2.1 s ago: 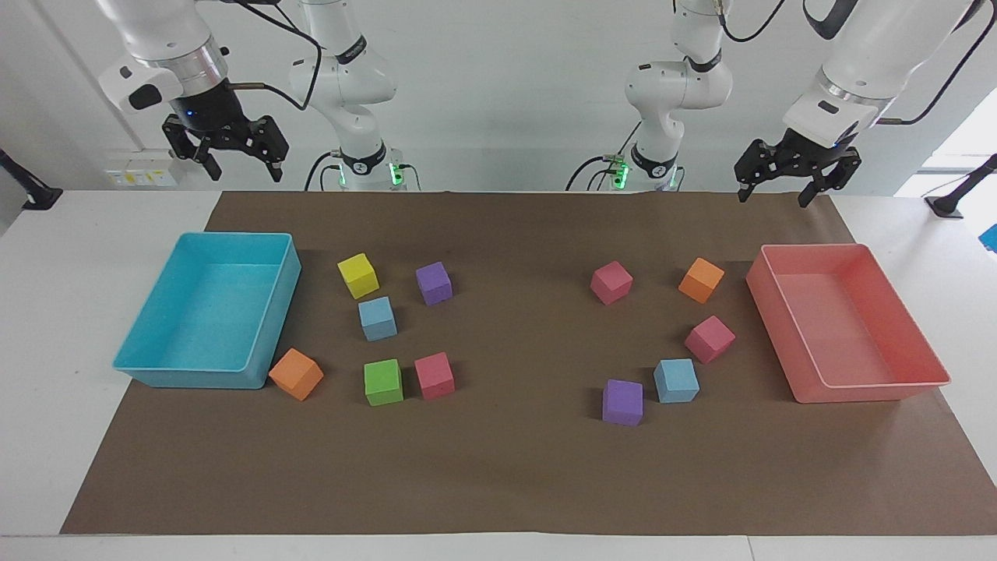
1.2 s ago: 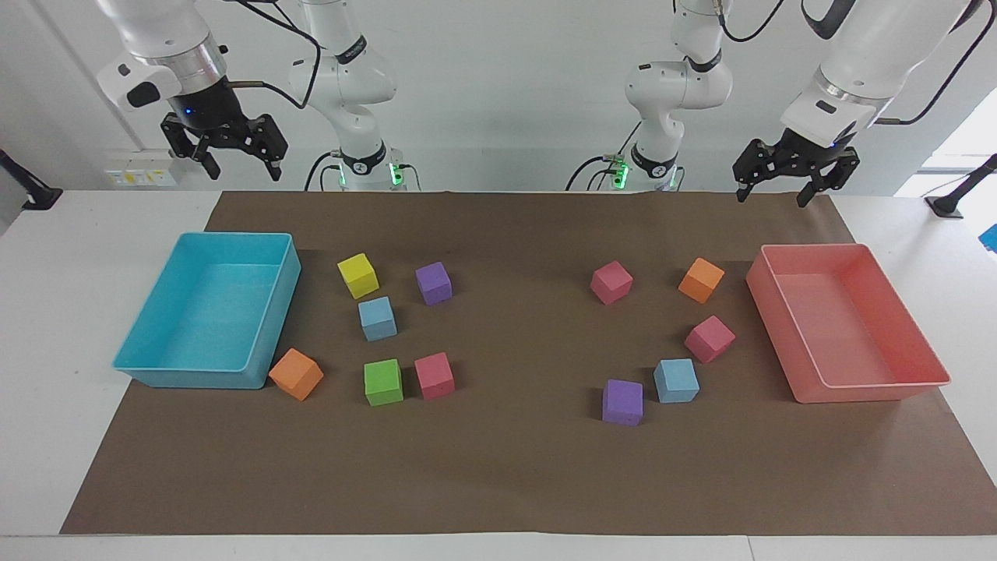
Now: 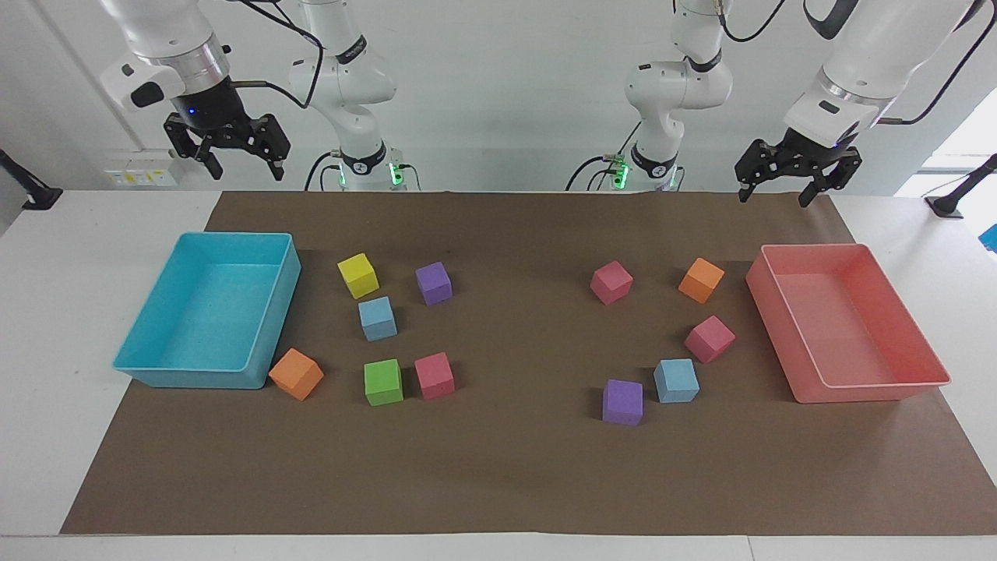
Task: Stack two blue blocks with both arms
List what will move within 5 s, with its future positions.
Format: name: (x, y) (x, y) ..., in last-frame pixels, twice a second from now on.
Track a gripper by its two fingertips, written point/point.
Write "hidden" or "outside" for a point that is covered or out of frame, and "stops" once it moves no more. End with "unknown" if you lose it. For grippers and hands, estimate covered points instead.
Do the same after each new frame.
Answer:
robot's right gripper: (221, 176)/(278, 177) (221, 175)/(278, 177) (224, 176)/(281, 177) (222, 174)/(278, 176) (226, 175)/(284, 176) (237, 187)/(294, 187) (266, 220)/(322, 218) (311, 294)/(362, 283) (349, 322)/(392, 305) (359, 330)/(399, 311) (358, 331)/(397, 313)

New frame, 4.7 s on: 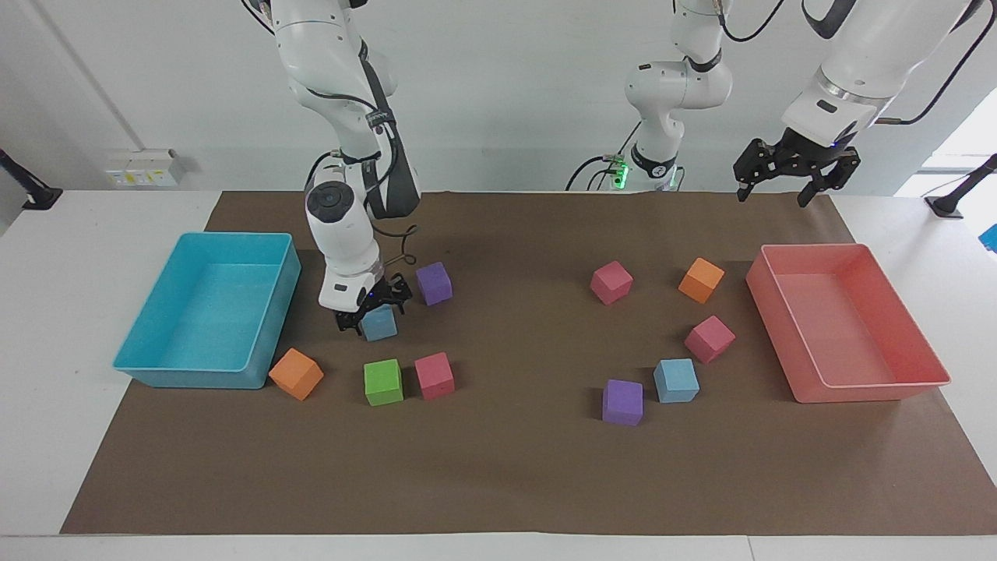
blue block: (377, 319) (377, 319) (377, 319) (374, 322) (372, 323) (374, 315) (404, 293) (438, 296) (489, 304) (518, 314) (527, 318)
robot's right gripper: (360, 332)/(399, 313) (357, 331)/(396, 312) (358, 331)/(396, 313) (363, 331)/(389, 319) (359, 332)/(387, 322) (349, 308)/(380, 301) (388, 299)/(419, 293) (446, 306)/(475, 298) (489, 317)/(517, 311) (510, 324)/(537, 319) (513, 326)/(541, 321)

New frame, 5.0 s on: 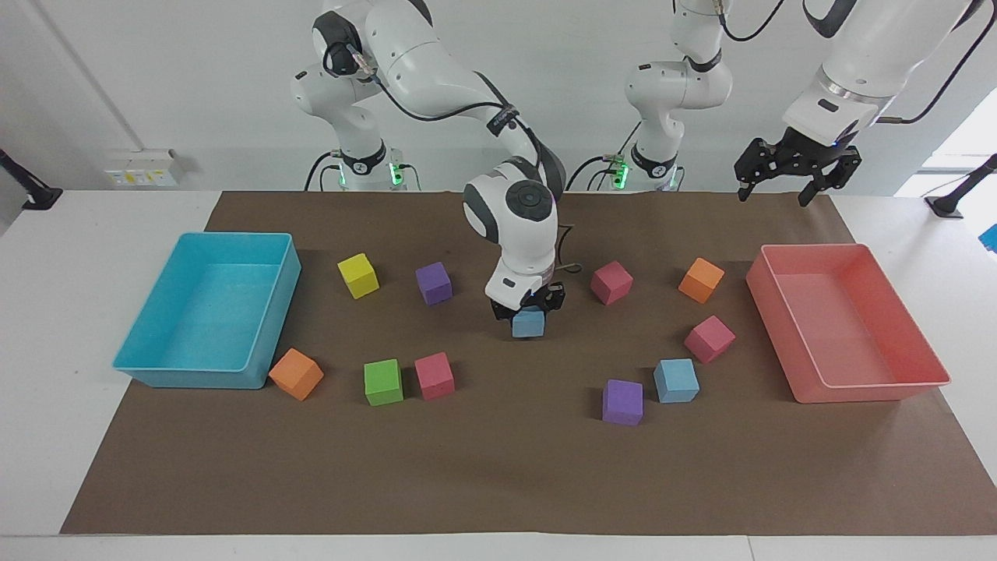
robot's left gripper: (745, 196)/(801, 200) (746, 198)/(802, 202) (748, 201)/(805, 205) (749, 205)/(806, 209) (742, 225)/(800, 230) (732, 272)/(788, 277) (699, 331)/(752, 334) (677, 367)/(727, 369) (676, 376)/(726, 378) (667, 384)/(714, 385) (659, 380)/(704, 381)
robot's right gripper: (514, 326)/(541, 321) (512, 327)/(539, 322) (506, 327)/(546, 319) (498, 315)/(541, 307) (462, 318)/(507, 305) (458, 327)/(491, 311) (485, 321)/(486, 321) (489, 320)/(489, 320) stops

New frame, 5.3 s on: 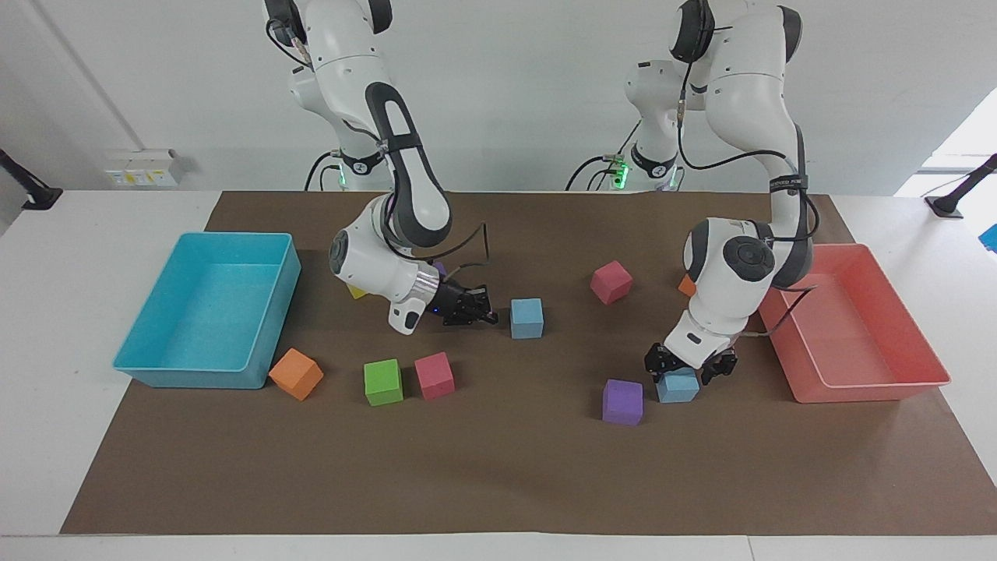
blue block: (676, 380) (676, 380) (677, 380) (680, 380) (691, 366) (640, 331) (562, 310) (530, 301) stops
robot's left gripper: (657, 379)/(702, 380) (656, 380)/(700, 382) (662, 383)/(689, 383) (672, 376)/(699, 376) (682, 347)/(711, 347) (606, 332)/(635, 331) (539, 308)/(566, 308) (515, 304)/(542, 303) stops

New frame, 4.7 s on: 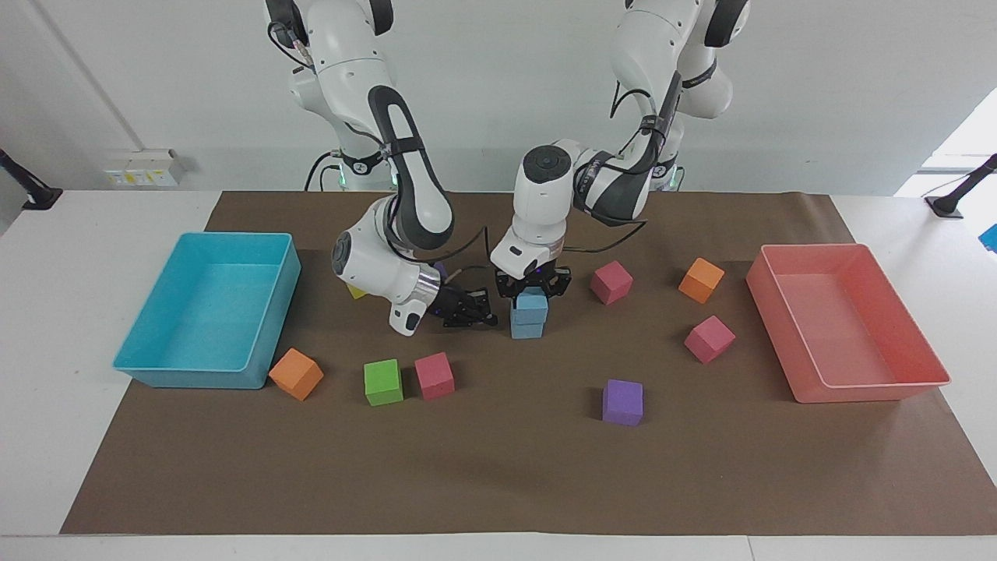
robot's left gripper: (515, 306)/(542, 305) (513, 306)/(539, 305) (513, 306)/(539, 305) (508, 305)/(544, 303) (507, 303)/(549, 301) (538, 280)/(584, 278) (623, 255)/(674, 254) (705, 223)/(761, 226) (746, 201)/(802, 205) (743, 194)/(799, 197) (748, 194)/(803, 197)
robot's right gripper: (494, 323)/(495, 323) (494, 323)/(495, 323) (494, 323)/(495, 323) (494, 323)/(495, 323) (494, 323)/(495, 323) (495, 324)/(495, 324) (475, 333)/(494, 321) (419, 337)/(457, 318) (366, 313)/(411, 303) (307, 297)/(352, 301) (243, 276)/(289, 285)

